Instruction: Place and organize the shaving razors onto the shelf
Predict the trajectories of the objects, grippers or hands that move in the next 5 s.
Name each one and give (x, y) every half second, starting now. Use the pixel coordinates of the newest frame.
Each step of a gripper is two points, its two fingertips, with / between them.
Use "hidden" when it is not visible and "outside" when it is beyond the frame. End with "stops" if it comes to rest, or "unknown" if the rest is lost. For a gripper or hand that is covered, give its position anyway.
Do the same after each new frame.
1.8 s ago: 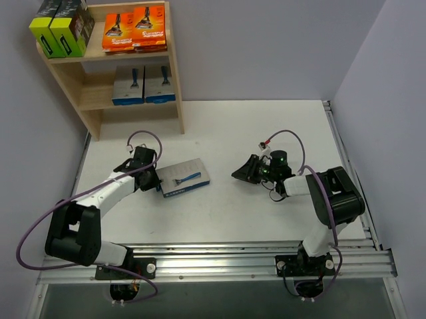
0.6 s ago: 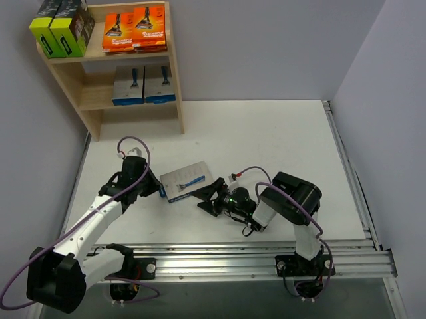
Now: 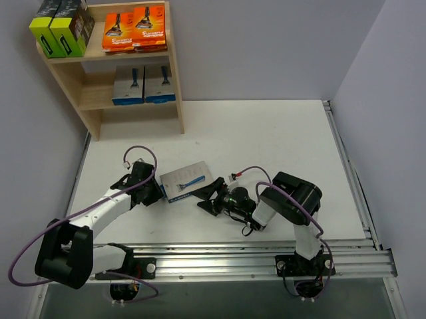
grey and blue razor box: (187, 181) (187, 181) (189, 181) (190, 180) (191, 179) (192, 180) (193, 180) (193, 180) (194, 180) (196, 181) (199, 182)
robot's left gripper: (157, 199)/(163, 196) (154, 197)/(161, 192) (155, 192)/(162, 187) (156, 188)/(163, 184) (160, 189)/(165, 187) (167, 191)/(167, 191) (171, 183)/(171, 183) (164, 185)/(170, 181) (155, 179)/(162, 174) (163, 178)/(167, 174) (178, 180)/(178, 180)
robot's right gripper: (193, 193)/(198, 203) (196, 189)/(202, 200) (198, 187)/(203, 197) (201, 184)/(206, 195) (206, 180)/(210, 192) (212, 180)/(216, 192) (199, 184)/(205, 195) (197, 190)/(205, 199) (201, 188)/(209, 194) (198, 186)/(209, 193) (196, 184)/(207, 195)

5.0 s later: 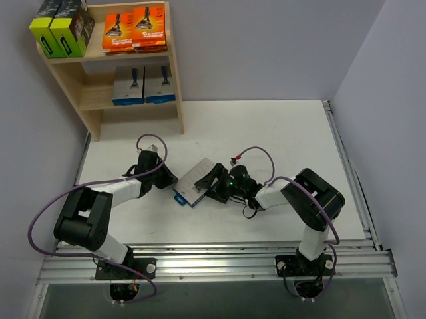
grey and blue razor box: (199, 182) (203, 185) (207, 188) (208, 189) (208, 191) stops
robot's left gripper: (178, 180)/(178, 180) (187, 174)/(187, 174) (203, 177)/(203, 177) (200, 184)/(200, 184) (198, 205)/(198, 205) (199, 212)/(199, 212) (188, 195)/(188, 195) (173, 198)/(189, 191) (169, 195)/(185, 188) stops
robot's right gripper: (195, 184)/(206, 194) (198, 186)/(207, 195) (200, 193)/(210, 203) (212, 194)/(220, 201) (207, 167)/(213, 173) (210, 169)/(216, 176) (232, 193)/(236, 197) (239, 201)/(243, 204) (237, 203)/(240, 206) (232, 202)/(234, 204) (232, 204)/(232, 205)

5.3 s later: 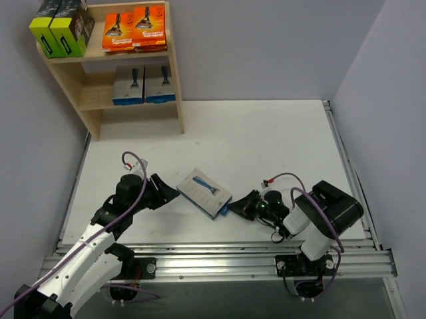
grey and blue razor box: (204, 193) (191, 192) (177, 190) (169, 193) (163, 198) (166, 199) (169, 200) (173, 196) (181, 186) (184, 177) (184, 174)
robot's left gripper: (171, 196)/(179, 192) (173, 207)/(182, 200) (172, 211)/(180, 200) (171, 217)/(177, 204) (167, 215)/(173, 201) (164, 217)/(170, 205) (164, 214)/(166, 208) (164, 208)/(169, 203) (173, 195)/(178, 193) (179, 193)/(181, 190) (173, 189)/(175, 187)
robot's right gripper: (228, 206)/(228, 207) (209, 194)/(210, 195) (198, 196)/(199, 197) (185, 196)/(186, 196) (180, 203)/(180, 204) (174, 221)/(175, 222) (173, 225)/(174, 226) (179, 214)/(187, 220) (198, 191)/(208, 198) (190, 173)/(194, 177) (187, 166)/(188, 168)

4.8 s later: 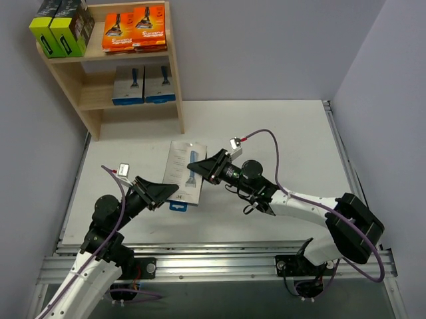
grey and blue razor box: (184, 173) (183, 175) (182, 171) (180, 165) (182, 169) (188, 167) (188, 164) (187, 162) (173, 163) (155, 149) (124, 127)
robot's left gripper: (177, 188)/(178, 185) (172, 190)/(174, 187) (168, 195)/(177, 190) (173, 193)/(179, 185) (171, 186)/(171, 182) (171, 184)/(172, 176) (173, 181)/(172, 175) (173, 181)/(172, 176) (156, 178)/(157, 173) (142, 164)/(145, 159) (108, 140)/(112, 133)
robot's right gripper: (188, 166)/(190, 168) (186, 167)/(187, 169) (189, 164)/(191, 166) (184, 157)/(186, 159) (188, 161)/(189, 164) (194, 159)/(196, 161) (194, 154)/(196, 157) (194, 154)/(196, 157) (203, 150)/(211, 162) (238, 158)/(245, 172) (243, 158)/(251, 172)

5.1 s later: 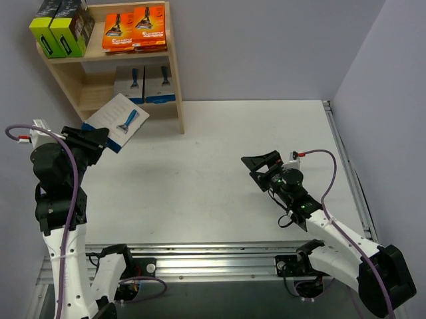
grey and blue razor box: (116, 122) (93, 109) (76, 100) (73, 99) (80, 97) (87, 96) (93, 94) (95, 89) (97, 85) stops
robot's left gripper: (101, 136)/(106, 128) (79, 123)/(81, 115) (62, 113)/(62, 104) (59, 115)/(58, 107) (71, 110)/(71, 103) (80, 110)/(80, 103) (89, 111)/(89, 104) (92, 105)/(93, 98) (94, 101)/(94, 95) (95, 100)/(95, 94) (98, 101)/(97, 94)
robot's right gripper: (243, 157)/(251, 172) (246, 153)/(253, 168) (245, 150)/(252, 164) (243, 145)/(249, 158) (245, 143)/(251, 156) (247, 144)/(253, 157) (248, 144)/(253, 157) (249, 142)/(255, 155) stops

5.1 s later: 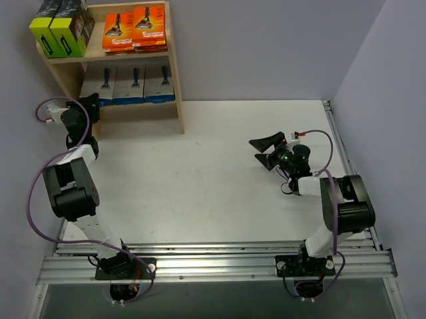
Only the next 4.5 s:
robot's left gripper: (98, 101)/(97, 95) (99, 102)/(98, 96) (100, 106)/(99, 93) (102, 116)/(102, 101) (100, 117)/(102, 100) (100, 113)/(102, 98) (93, 110)/(95, 95) (87, 123)/(93, 107) (90, 132)/(96, 116) (87, 121)/(90, 114)
robot's right gripper: (251, 141)/(256, 154) (251, 141)/(256, 154) (251, 140)/(257, 153) (252, 139)/(257, 152) (252, 140)/(257, 153) (254, 139)/(260, 152) (256, 139)/(263, 151) (255, 151)/(265, 163) (257, 155)/(267, 163) (253, 153)/(262, 160)

